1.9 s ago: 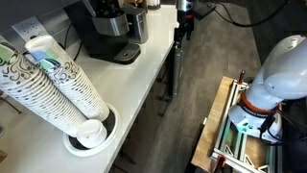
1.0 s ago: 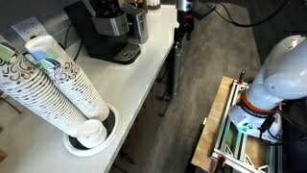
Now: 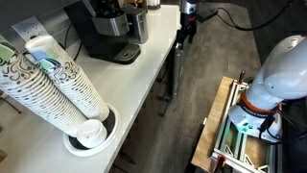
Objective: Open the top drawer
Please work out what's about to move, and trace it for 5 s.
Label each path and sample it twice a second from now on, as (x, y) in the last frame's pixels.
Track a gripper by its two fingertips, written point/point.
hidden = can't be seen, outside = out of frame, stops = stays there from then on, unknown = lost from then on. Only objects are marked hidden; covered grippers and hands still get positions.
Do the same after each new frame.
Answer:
gripper: (190, 43)/(181, 49) (191, 55)/(183, 56) (189, 65)/(181, 63) (189, 65)/(181, 64) (187, 67)/(181, 63) (185, 70)/(181, 65) (182, 72)/(178, 67) (181, 76)/(177, 70) (176, 76)/(173, 69) (171, 75)/(170, 68) (168, 73)/(168, 67)

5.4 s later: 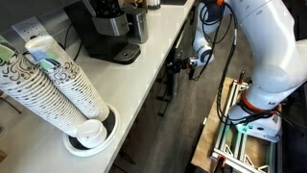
gripper: (167, 73)/(167, 67) (167, 73)/(166, 67) (166, 72)/(166, 67) (167, 72)/(166, 68) (166, 72)/(166, 68) (165, 72)/(165, 68) (165, 72)/(165, 69) (164, 71)/(164, 69) (165, 71)/(165, 69) (168, 71)/(168, 70) (172, 72)/(172, 71)

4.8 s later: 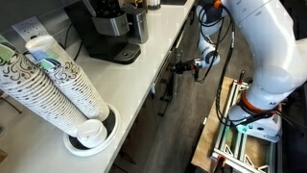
dark-fronted drawer with black handle: (163, 74) (165, 75) (167, 75) (169, 75) stops
gripper: (170, 72)/(170, 70) (175, 73)/(175, 72) (181, 73)/(181, 72) (185, 72)/(185, 71) (187, 72)/(187, 71) (189, 71)/(188, 67) (195, 69)/(193, 61) (200, 66)/(196, 60) (202, 65)/(197, 61) (203, 62)/(198, 60) (203, 62)/(198, 60)

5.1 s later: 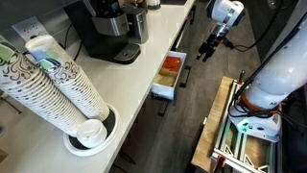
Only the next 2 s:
gripper: (203, 62)/(198, 60) (204, 62)/(199, 61) (208, 57)/(203, 59) (204, 50)/(198, 53) (204, 44)/(196, 48)

